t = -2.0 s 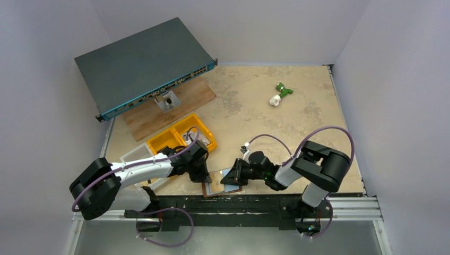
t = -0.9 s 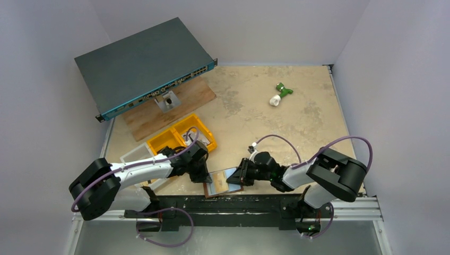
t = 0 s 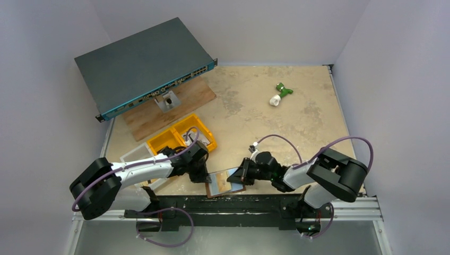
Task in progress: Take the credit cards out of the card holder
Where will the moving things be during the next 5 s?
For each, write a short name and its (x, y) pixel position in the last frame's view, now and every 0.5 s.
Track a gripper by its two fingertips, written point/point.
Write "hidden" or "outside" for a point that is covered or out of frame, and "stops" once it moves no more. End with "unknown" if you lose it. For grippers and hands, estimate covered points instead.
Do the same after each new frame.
gold credit card: (224, 182) (227, 180) (227, 181) (224, 181) (223, 182) (222, 182) (221, 182) (225, 180) (232, 177) (235, 172) (226, 163)
robot's left gripper: (210, 181)/(210, 181) (209, 181)/(209, 181) (209, 181)/(209, 181) (209, 181)/(209, 181) (209, 181)/(209, 181) (209, 181)/(209, 181) (209, 181)/(209, 181) (209, 181)/(209, 181) (209, 181)/(209, 181) (206, 177)/(207, 177) (201, 164)/(213, 160)
robot's right gripper: (228, 180)/(228, 180) (232, 178)/(232, 178) (232, 177)/(233, 178) (230, 178)/(231, 179) (228, 178)/(229, 179) (226, 180)/(227, 181) (226, 181)/(226, 181) (231, 178)/(231, 178) (237, 176)/(237, 176) (239, 171)/(239, 171) (231, 160)/(231, 160)

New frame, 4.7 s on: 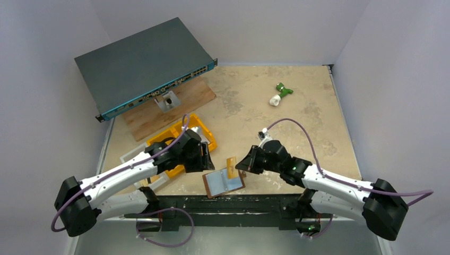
gold credit card: (231, 168) (222, 159) (216, 160) (212, 160) hidden hidden (154, 172) stops
robot's left gripper: (204, 169)/(213, 167) (205, 164)/(215, 160) (215, 159)/(216, 159) (201, 159)/(201, 159) (156, 167)/(156, 167) (147, 167)/(147, 167) (139, 174)/(152, 167) (142, 171)/(160, 160) (165, 164)/(184, 157) (183, 169)/(199, 164) (186, 169)/(202, 164)
robot's right gripper: (236, 166)/(236, 166) (225, 158)/(225, 158) (220, 157)/(220, 157) (220, 152)/(230, 155) (227, 151)/(240, 153) (227, 152)/(241, 153) (227, 152)/(241, 153) (227, 155)/(241, 156) (224, 164)/(240, 164) (212, 175)/(229, 173) (211, 178)/(226, 176)

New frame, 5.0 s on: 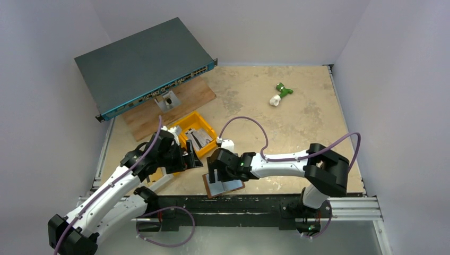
robot's left gripper: (186, 169)/(202, 164) (185, 169)/(201, 164) (185, 171)/(201, 165) (184, 172)/(200, 166) (184, 172)/(200, 167) (192, 175)/(202, 171) (202, 181)/(208, 179) (205, 183)/(211, 181) (210, 181)/(213, 180) stops
robot's right gripper: (210, 178)/(226, 176) (213, 179)/(224, 176) (213, 182)/(224, 179) (211, 184)/(222, 180) (211, 186)/(218, 184) (216, 183)/(216, 183) (215, 183)/(215, 183) (214, 183)/(214, 183) (214, 183)/(214, 183) (216, 182)/(219, 182) (220, 177)/(226, 178)

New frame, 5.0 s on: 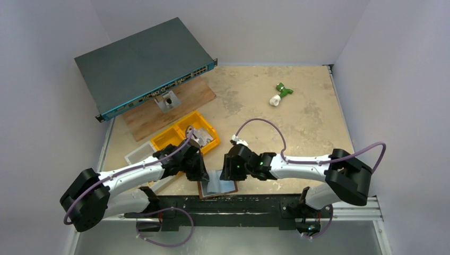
robot's left gripper: (210, 179)/(210, 179) (216, 176)/(217, 176) (223, 174)/(228, 173) (220, 172)/(229, 171) (202, 164)/(213, 162) (188, 170)/(199, 167) (189, 175)/(198, 172) (200, 180)/(203, 179) (206, 181)/(206, 181) (210, 181)/(210, 181) (203, 181)/(203, 181)
robot's right gripper: (221, 177)/(227, 178) (227, 175)/(233, 175) (230, 173)/(236, 173) (232, 173)/(238, 174) (226, 171)/(236, 171) (207, 180)/(216, 178) (205, 185)/(214, 183) (210, 183)/(218, 182) (211, 182)/(218, 182) stops

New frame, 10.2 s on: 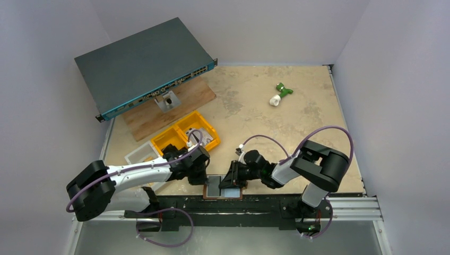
black credit card: (214, 187) (217, 188) (220, 187) (222, 185) (223, 184) (222, 184) (224, 182) (228, 176) (230, 172) (228, 168) (224, 166)
robot's left gripper: (209, 184)/(209, 184) (211, 187)/(211, 187) (211, 187)/(211, 187) (211, 187)/(211, 187) (211, 187)/(211, 187) (211, 187)/(211, 187) (211, 187)/(211, 187) (210, 187)/(210, 187) (206, 175)/(218, 173) (209, 172)/(219, 168) (220, 165)/(223, 163)
robot's right gripper: (219, 186)/(220, 187) (222, 187)/(222, 187) (224, 184)/(224, 184) (226, 181)/(226, 181) (225, 179)/(228, 180) (224, 181)/(224, 181) (227, 178)/(227, 178) (232, 174)/(232, 174) (233, 170)/(233, 170) (229, 161)/(229, 161) (227, 161)/(227, 161)

